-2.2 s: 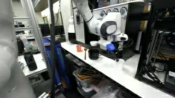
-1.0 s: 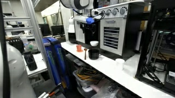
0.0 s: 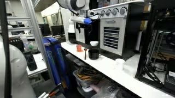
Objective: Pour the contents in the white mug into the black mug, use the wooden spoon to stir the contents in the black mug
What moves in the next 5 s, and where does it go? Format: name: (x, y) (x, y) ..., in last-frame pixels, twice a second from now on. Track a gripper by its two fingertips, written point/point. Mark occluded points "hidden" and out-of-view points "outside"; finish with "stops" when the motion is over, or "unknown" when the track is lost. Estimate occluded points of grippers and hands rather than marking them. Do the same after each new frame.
gripper: (89, 35)/(80, 33) (92, 33)/(83, 32) (89, 34)/(81, 33) (85, 35)/(78, 35) (86, 38)/(79, 39) (88, 43)/(81, 44) (88, 46)/(81, 47) (88, 46)/(81, 47) (88, 46)/(81, 47) (88, 46)/(81, 47) (85, 48)/(78, 48)

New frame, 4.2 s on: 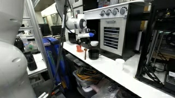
gripper: (88, 46)/(81, 47) (87, 47)/(80, 48) (85, 48)/(78, 49) (86, 49)/(79, 50) (87, 51)/(81, 51) (87, 52)/(81, 52) (88, 52)/(81, 52) (88, 52)/(81, 52) (88, 52)/(81, 53) (88, 52)/(81, 53) (87, 54)/(83, 54)

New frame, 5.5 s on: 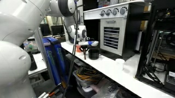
wooden spoon: (85, 53) (85, 53) (86, 49) (86, 45) (86, 43) (86, 43) (88, 41) (90, 38) (92, 36) (93, 35) (94, 35)
gripper: (85, 54)/(84, 54) (85, 53)/(84, 53) (86, 50)/(85, 50) (87, 45)/(86, 45) (87, 43)/(86, 43) (87, 43)/(86, 43) (89, 41)/(88, 41) (91, 38)/(90, 38) (93, 35)/(92, 35) (94, 34)/(94, 34) (95, 34)/(94, 34)

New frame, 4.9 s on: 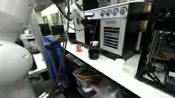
wooden spoon: (94, 35) (94, 36) (95, 38) (96, 40) (97, 43) (96, 44) (95, 44) (96, 44) (97, 44) (96, 44) (94, 44)
gripper: (95, 34)/(94, 34) (94, 35)/(94, 35) (95, 37)/(95, 37) (97, 39)/(96, 40) (97, 43)/(96, 43) (96, 43)/(96, 44) (95, 43)/(95, 44) (96, 43)/(95, 44) (97, 43)/(96, 44) (97, 43)/(96, 44) (94, 43)/(93, 44)

